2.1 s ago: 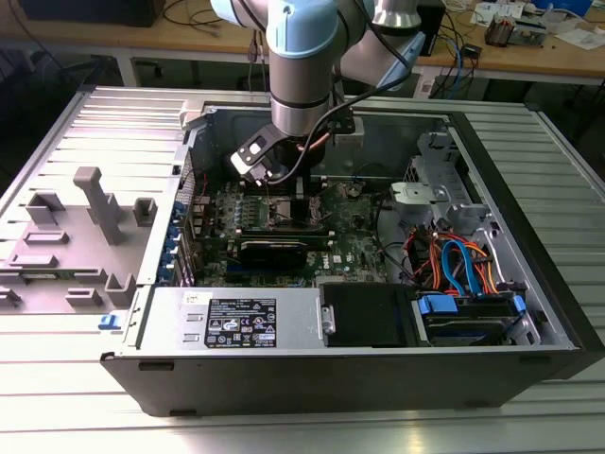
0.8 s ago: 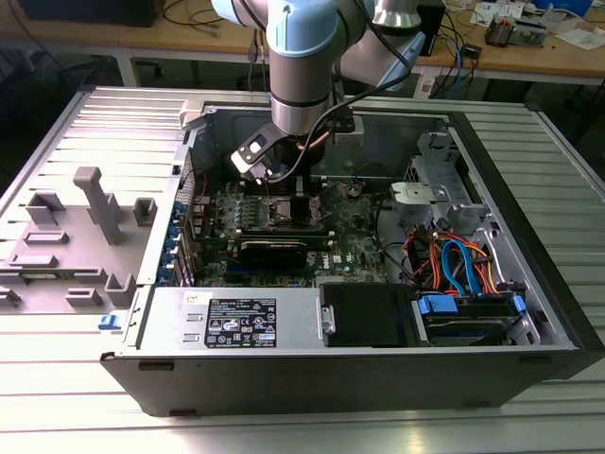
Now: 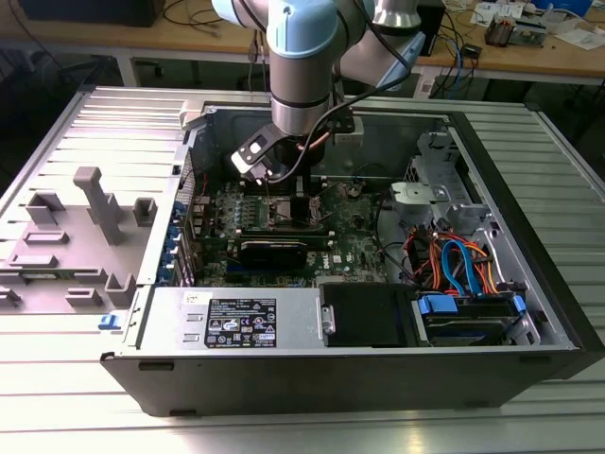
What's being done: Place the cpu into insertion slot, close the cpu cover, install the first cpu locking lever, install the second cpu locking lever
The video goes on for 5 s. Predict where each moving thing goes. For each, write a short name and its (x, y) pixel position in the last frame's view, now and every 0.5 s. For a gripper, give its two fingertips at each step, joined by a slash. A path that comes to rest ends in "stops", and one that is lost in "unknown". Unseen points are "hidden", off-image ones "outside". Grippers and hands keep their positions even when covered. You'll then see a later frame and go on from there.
gripper: (298, 222)/(298, 200) (298, 223)/(298, 201) (298, 223)/(298, 201) (299, 215)/(298, 193) (299, 210)/(298, 199) (299, 205)/(299, 204) (299, 205)/(299, 204) (298, 205)/(298, 204) (298, 205)/(298, 204) (299, 203)/(299, 203) (302, 200)/(302, 200)

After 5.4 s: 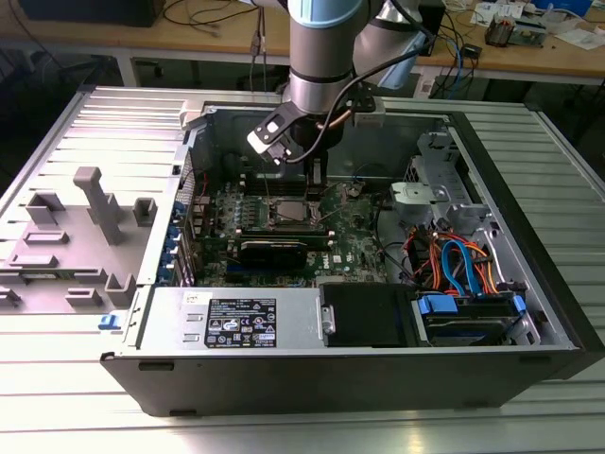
gripper: (312, 199)/(312, 199) (312, 199)/(312, 199) (312, 199)/(312, 199) (312, 199)/(312, 199) (314, 199)/(314, 199) (315, 199)/(315, 199) (319, 198)/(319, 198) (320, 197)/(320, 196) (322, 191)/(321, 191) (325, 188)/(325, 188) (329, 186)/(329, 186)

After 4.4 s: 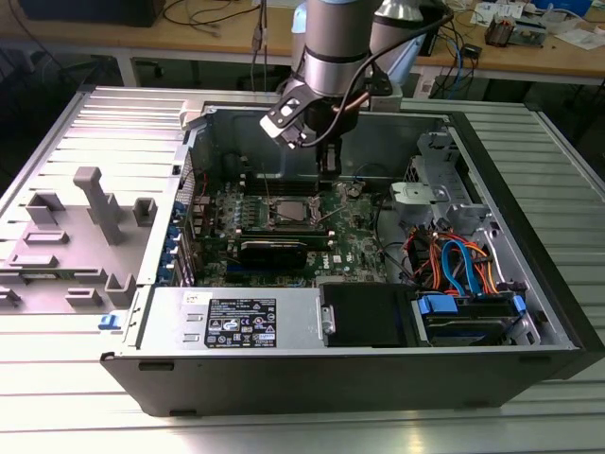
gripper: (324, 189)/(324, 188) (328, 187)/(328, 187) (331, 185)/(331, 184) (336, 185)/(336, 185) (337, 185)/(337, 185) (337, 185)/(337, 185) (339, 185)/(339, 185) (347, 185)/(347, 185) (357, 185)/(357, 185) (359, 187)/(359, 186) (356, 193)/(356, 192)

